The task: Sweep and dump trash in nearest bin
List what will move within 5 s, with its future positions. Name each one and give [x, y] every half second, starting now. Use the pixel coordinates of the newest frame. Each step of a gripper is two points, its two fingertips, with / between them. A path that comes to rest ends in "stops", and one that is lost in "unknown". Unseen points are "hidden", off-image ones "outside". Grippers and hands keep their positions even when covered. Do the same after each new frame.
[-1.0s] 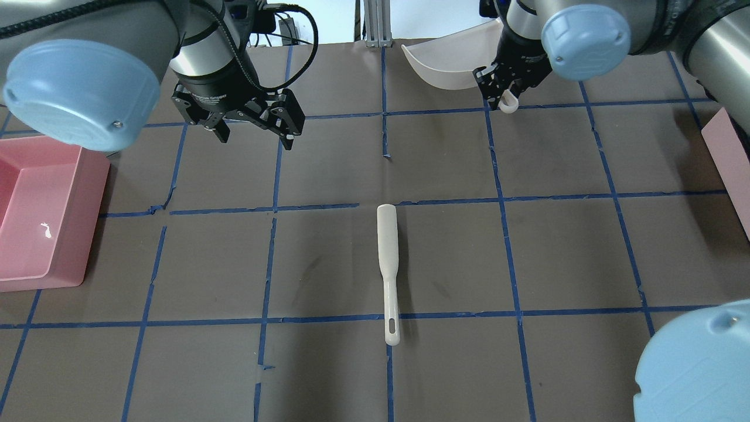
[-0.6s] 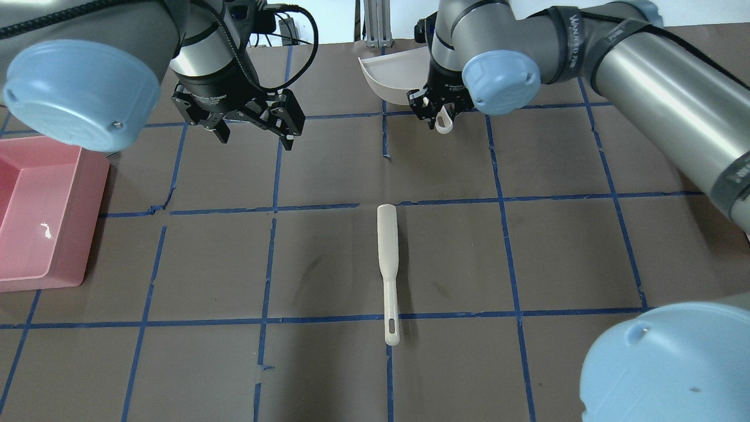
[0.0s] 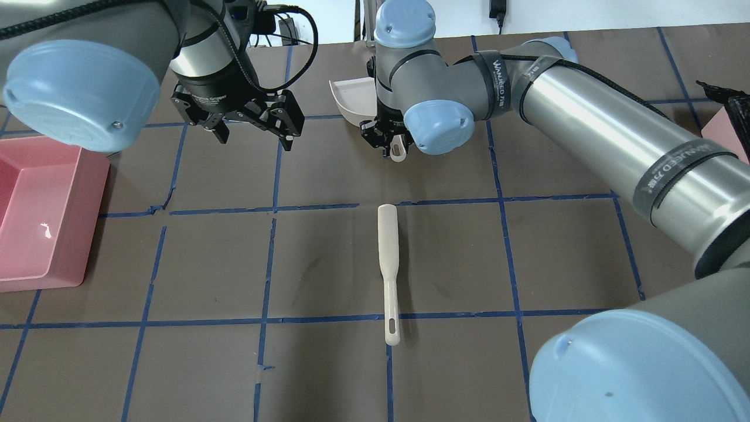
white dustpan: [379, 103] [375, 110] [372, 118] [369, 125] stops
robot's right gripper: [389, 153]/[404, 152] [382, 163]/[397, 162] [380, 169]/[395, 167] [376, 176]/[390, 175] [372, 175]/[393, 173] [381, 152]/[423, 151] [434, 128]/[481, 126] [483, 121]/[542, 119] [513, 121]/[577, 115] [518, 124]/[582, 117] [518, 124]/[582, 117]

